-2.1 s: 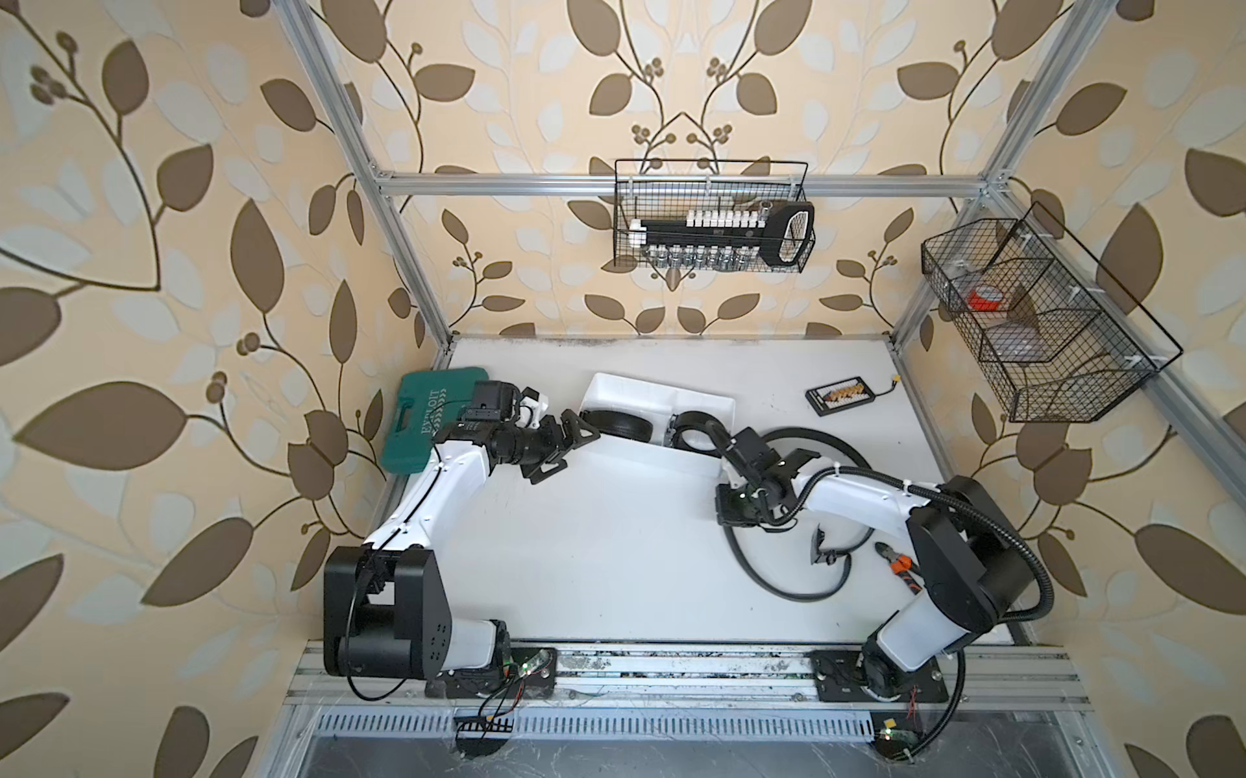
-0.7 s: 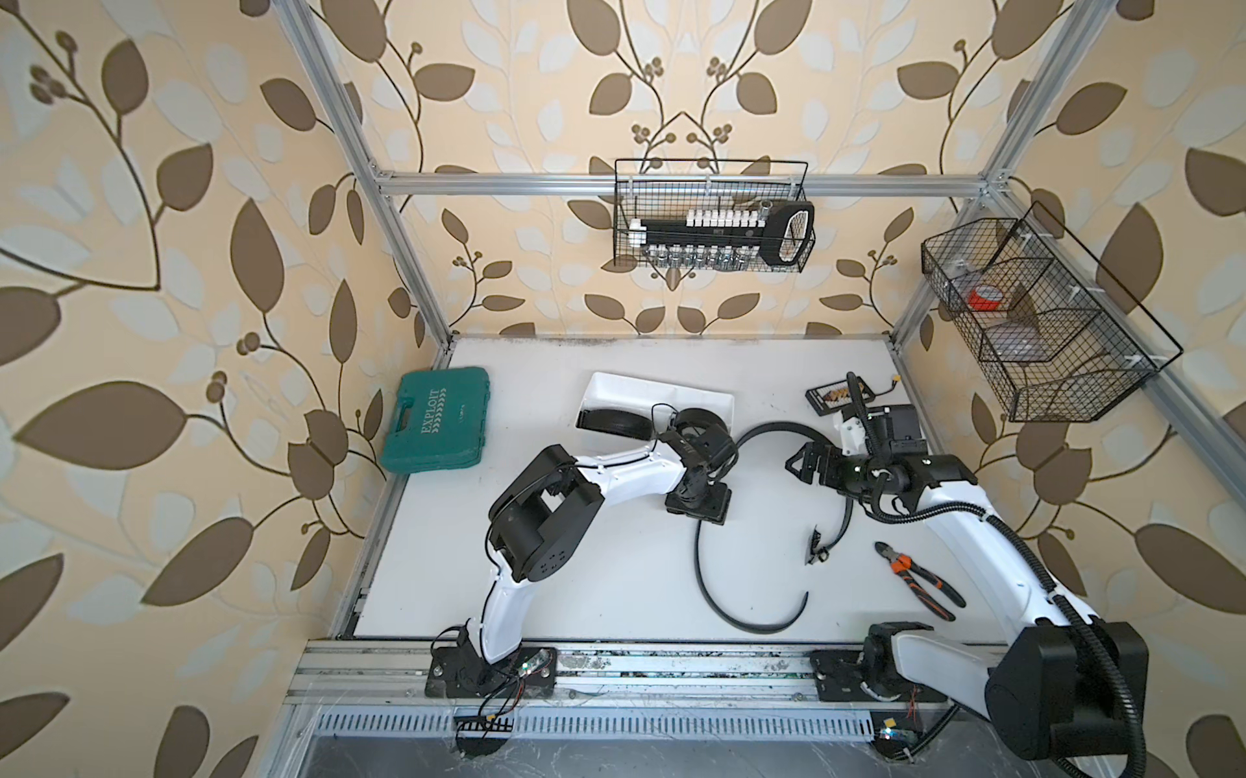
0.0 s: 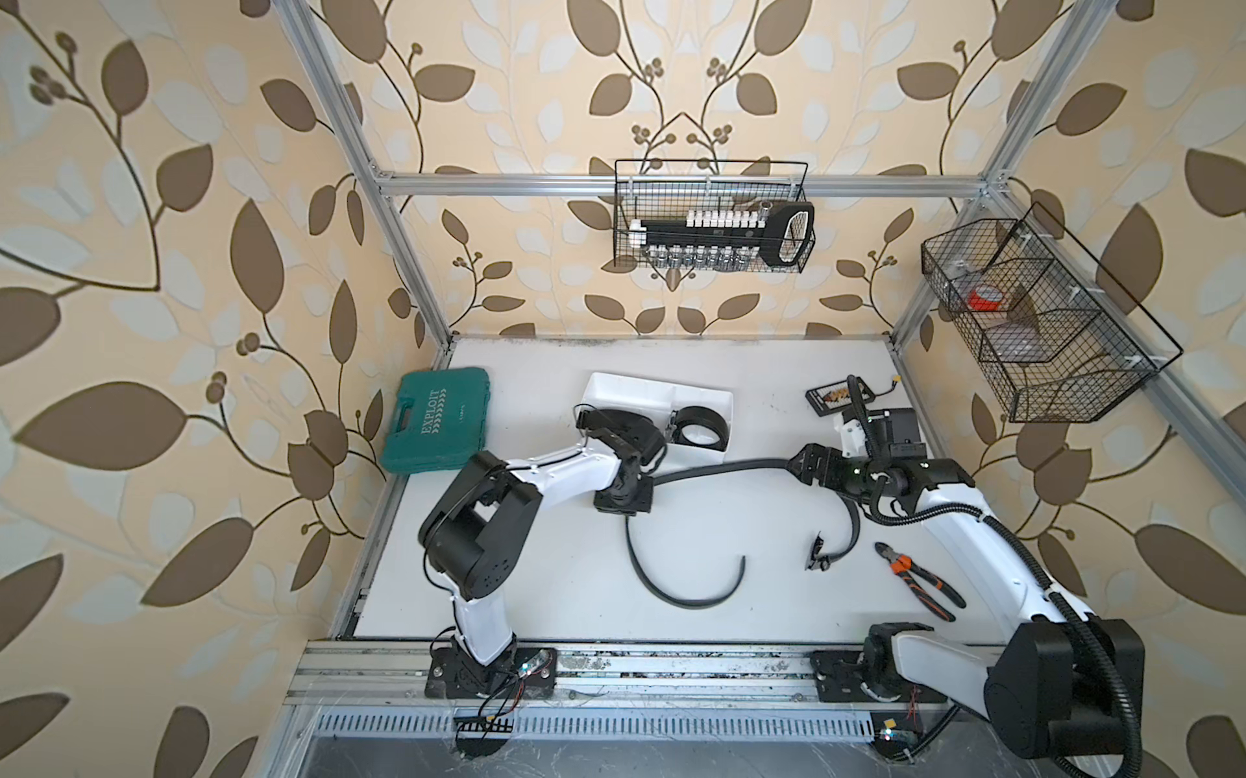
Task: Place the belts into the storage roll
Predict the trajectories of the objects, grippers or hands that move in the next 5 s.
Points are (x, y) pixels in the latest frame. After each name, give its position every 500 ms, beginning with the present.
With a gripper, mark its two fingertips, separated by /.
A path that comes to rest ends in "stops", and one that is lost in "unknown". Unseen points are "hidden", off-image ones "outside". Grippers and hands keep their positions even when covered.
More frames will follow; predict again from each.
long black belt: (734, 521) (682, 520) (662, 519) (662, 519) (658, 523) (674, 539) (674, 539) (674, 539) (677, 540) (683, 535) (682, 526)
robot's left gripper: (630, 509)/(632, 509) (548, 540)/(550, 539) (588, 529)/(632, 516) (646, 573)/(684, 597) (640, 577)/(642, 578) (668, 563)/(706, 538) (638, 494)/(679, 528) (656, 495)/(659, 536) (679, 523)/(679, 536) (641, 507)/(643, 509) (627, 520)/(629, 521)
robot's right gripper: (787, 465)/(828, 480) (753, 473)/(795, 481) (751, 480)/(794, 485) (747, 491)/(790, 494) (747, 492)/(790, 494) (747, 494)/(790, 496) (749, 492)/(791, 494) (748, 486)/(787, 490) (748, 493)/(786, 499) (745, 495)/(783, 499) (734, 514)/(773, 512)

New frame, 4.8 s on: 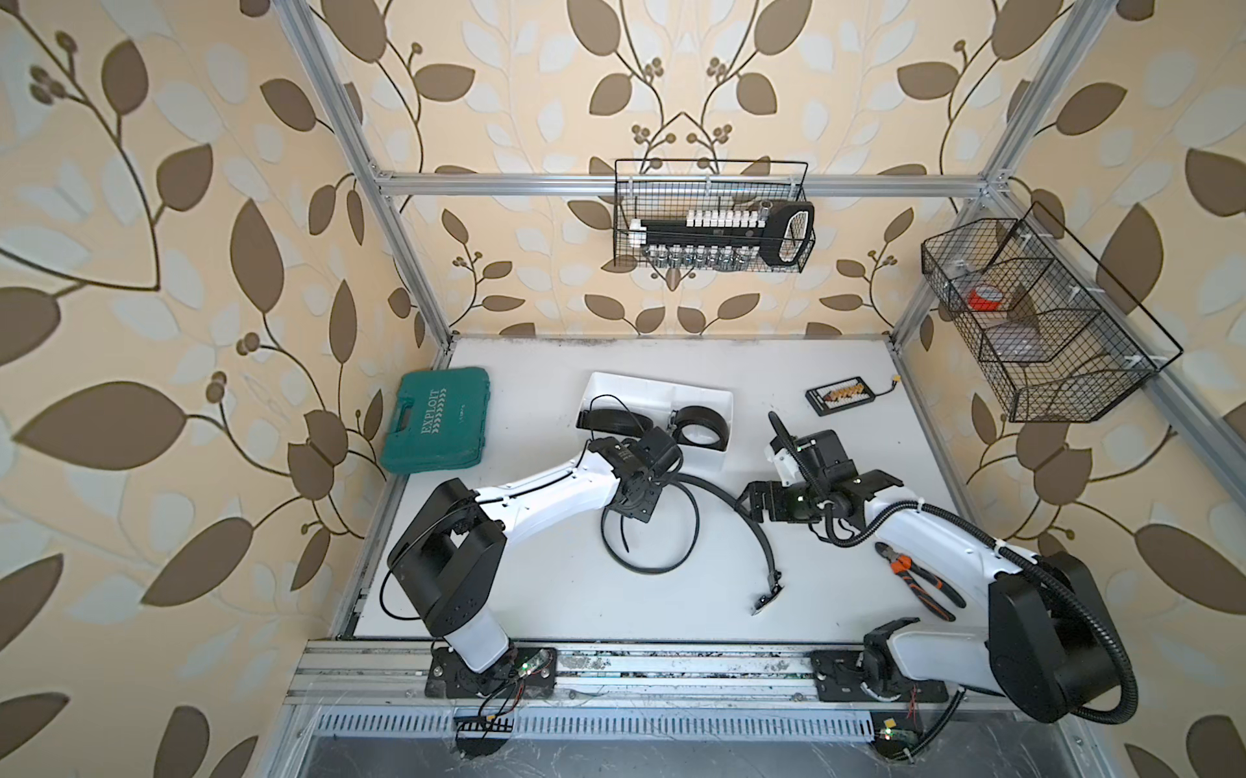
robot's left gripper: (627, 500)/(630, 501) (632, 532)/(635, 532) (620, 535)/(622, 535) (631, 527)/(633, 526) (642, 520)/(644, 519) (661, 514)/(663, 513) stops
robot's right gripper: (735, 507)/(774, 508) (735, 521)/(766, 518) (746, 529)/(758, 528) (750, 522)/(752, 522) (748, 516)/(750, 517) (750, 531)/(767, 545) (733, 570)/(740, 574) (702, 555)/(717, 563) (683, 568)/(708, 564) (705, 539)/(729, 524) (695, 533)/(711, 518)

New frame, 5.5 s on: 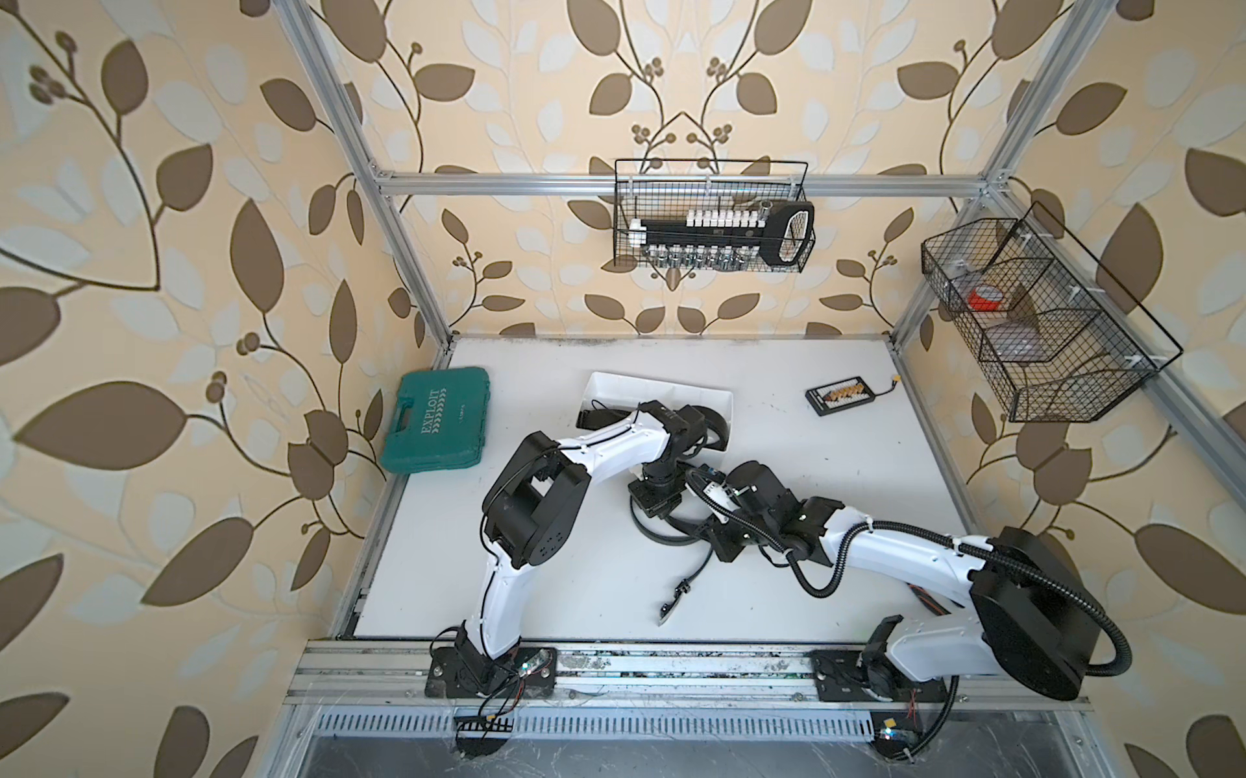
long black belt: (676, 517) (676, 517) (676, 517) (677, 517) (679, 517) (681, 516) (678, 514) (670, 517) (658, 546) (667, 566) (683, 568)
robot's left gripper: (663, 517)/(665, 516) (643, 525)/(669, 507) (593, 571)/(638, 543) (635, 587)/(689, 590) (657, 587)/(702, 594) (670, 577)/(703, 586) (660, 582)/(670, 583) (588, 550)/(598, 547) (585, 524)/(594, 521) (634, 516)/(643, 515) (707, 506)/(716, 508)
robot's right gripper: (697, 533)/(699, 531) (696, 529)/(697, 527) (689, 527)/(690, 526) (682, 524)/(683, 523) (691, 519)/(692, 518) (693, 519)/(694, 518) (691, 517)/(692, 516) (687, 523)/(688, 522) (663, 583)/(663, 582) (661, 607)/(662, 606) (658, 612)/(659, 610)

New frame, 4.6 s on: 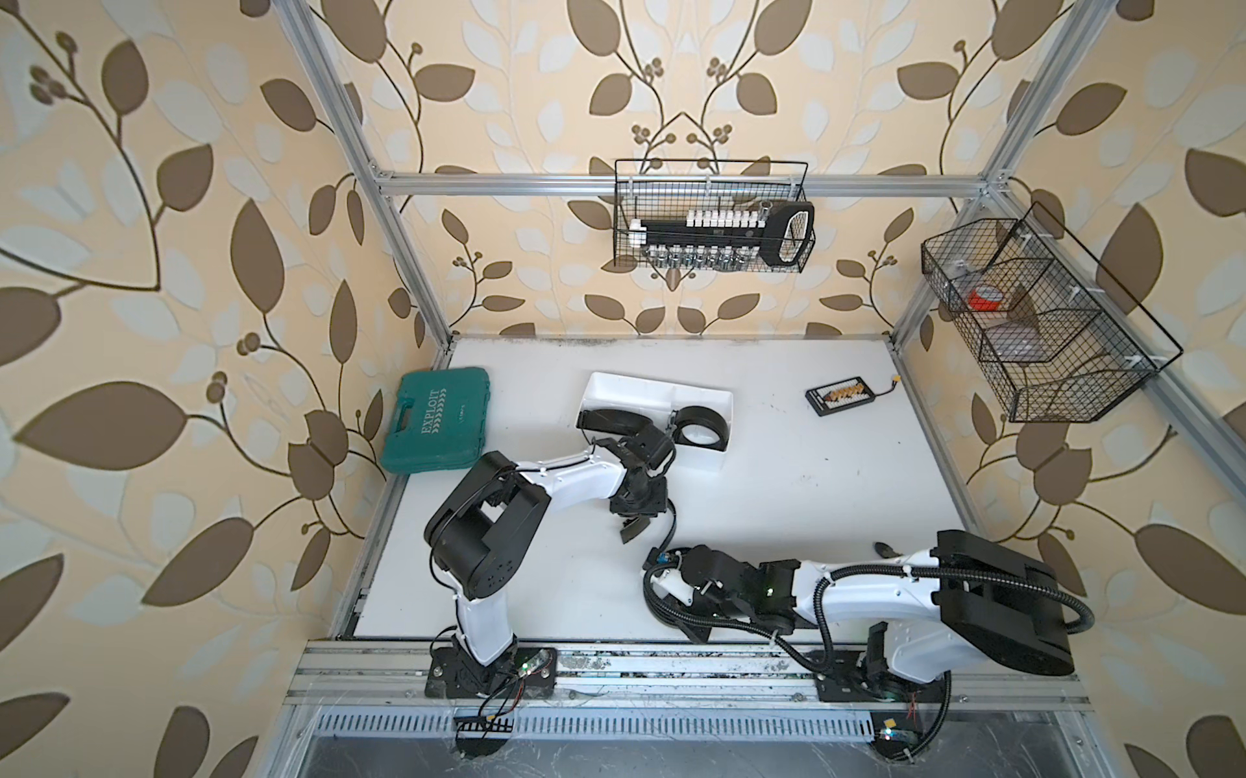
long black belt: (670, 570) (686, 567) (695, 566) (679, 568) (676, 568) (676, 568) (676, 568) (676, 568) (680, 560) (688, 547) (689, 541)
robot's left gripper: (647, 510)/(656, 510) (721, 502)/(730, 505) (742, 494)/(758, 500) (758, 444)/(803, 460) (592, 437)/(641, 433) (577, 574)/(615, 561) (611, 586)/(638, 580) (615, 585)/(634, 581) (632, 570)/(634, 570) (655, 529)/(656, 529) (665, 526)/(667, 526)
robot's right gripper: (661, 610)/(662, 608) (658, 611)/(658, 609) (659, 602)/(659, 600) (659, 598)/(659, 596) (659, 598)/(659, 596) (659, 597)/(660, 595) (659, 595)/(660, 593) (660, 593)/(661, 592) (660, 595)/(661, 593) (655, 608)/(656, 607) (632, 600)/(633, 598)

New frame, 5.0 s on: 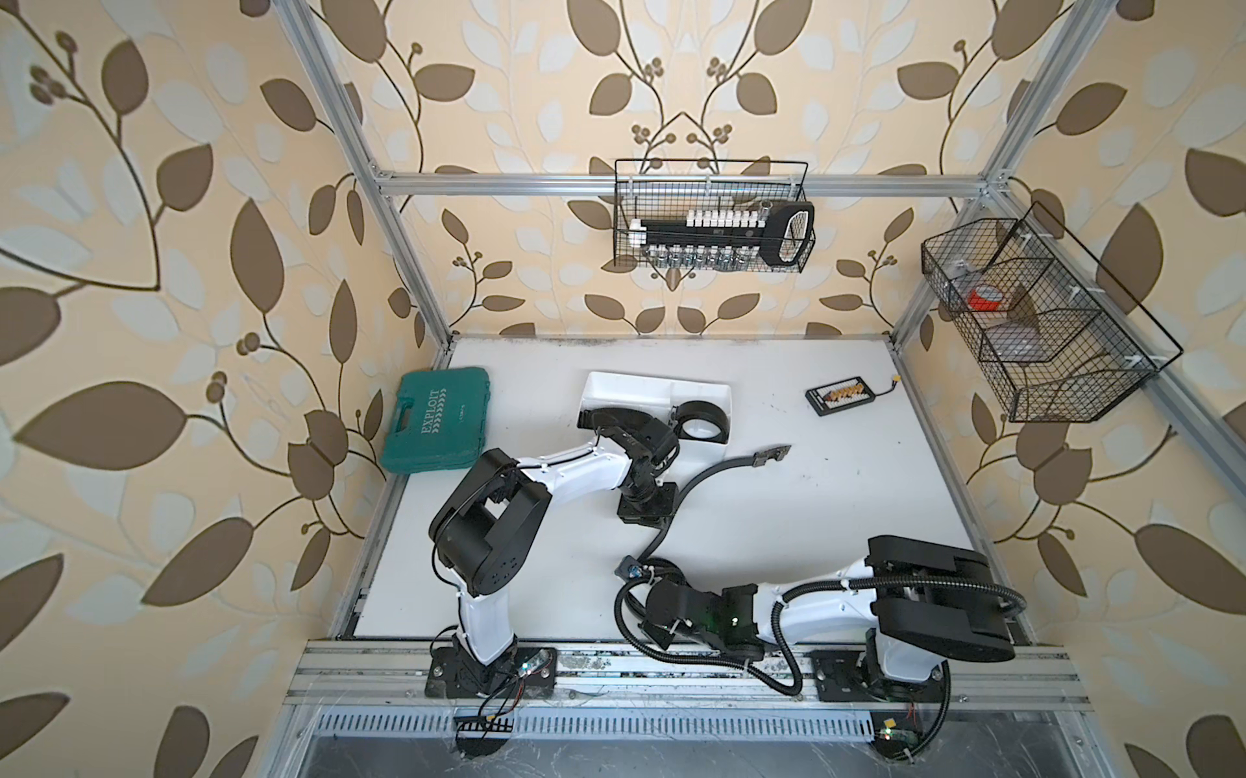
long black belt: (689, 541) (693, 544) (676, 550) (680, 549) (675, 550) (669, 550) (666, 550) (666, 550) (666, 550) (658, 556) (654, 559)
robot's left gripper: (665, 526)/(667, 526) (678, 530)/(679, 531) (653, 516)/(687, 519) (557, 542)/(604, 532) (572, 594)/(603, 580) (597, 602)/(620, 595) (611, 603)/(634, 598) (618, 603)/(633, 599) (621, 601)/(627, 600) (602, 590)/(609, 591) (594, 594)/(602, 596)
robot's right gripper: (632, 600)/(633, 598) (636, 609)/(637, 607) (633, 619)/(634, 617) (632, 620)/(633, 619) (637, 618)/(638, 616) (638, 612)/(639, 611) (629, 619)/(630, 618) (628, 623)/(629, 621) (633, 629)/(648, 596) (683, 508)/(720, 482) (684, 491)/(717, 465)

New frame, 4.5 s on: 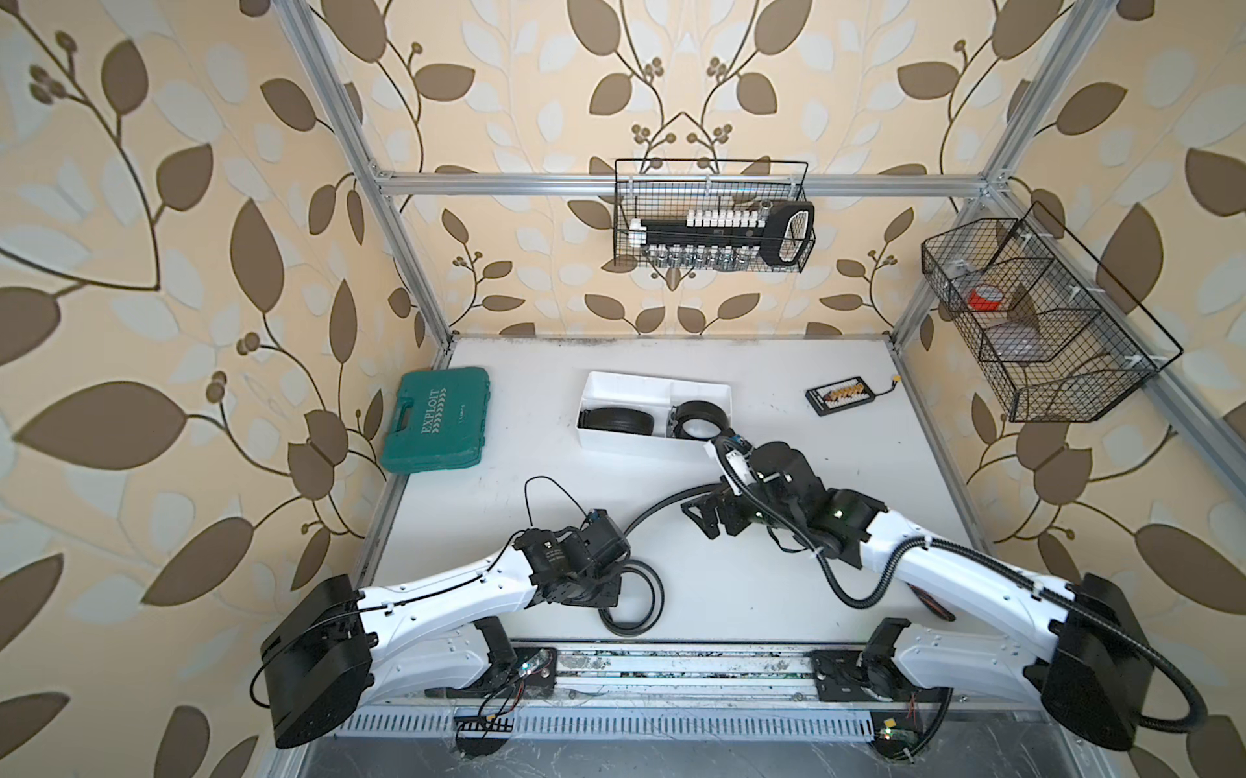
long black belt: (658, 556) (654, 559) (649, 562) (659, 556) (673, 548) (679, 548) (679, 547) (676, 541) (674, 540) (684, 538) (696, 537)
robot's left gripper: (602, 590)/(609, 591) (594, 594)/(602, 596) (591, 590)/(598, 591) (610, 556)/(616, 557) (615, 555)/(621, 556) (618, 560)/(625, 562) (613, 574)/(625, 577) (608, 570)/(616, 571) (607, 550)/(615, 551) (612, 545)/(619, 547) (654, 514)/(661, 515)
robot's right gripper: (683, 508)/(720, 482) (684, 491)/(717, 465) (682, 509)/(703, 493) (708, 515)/(710, 515) (725, 517)/(727, 517) (731, 513)/(733, 513) (738, 508)/(740, 509) (741, 508)/(743, 508) (706, 496)/(743, 493) (690, 509)/(701, 506) (734, 522)/(736, 522)

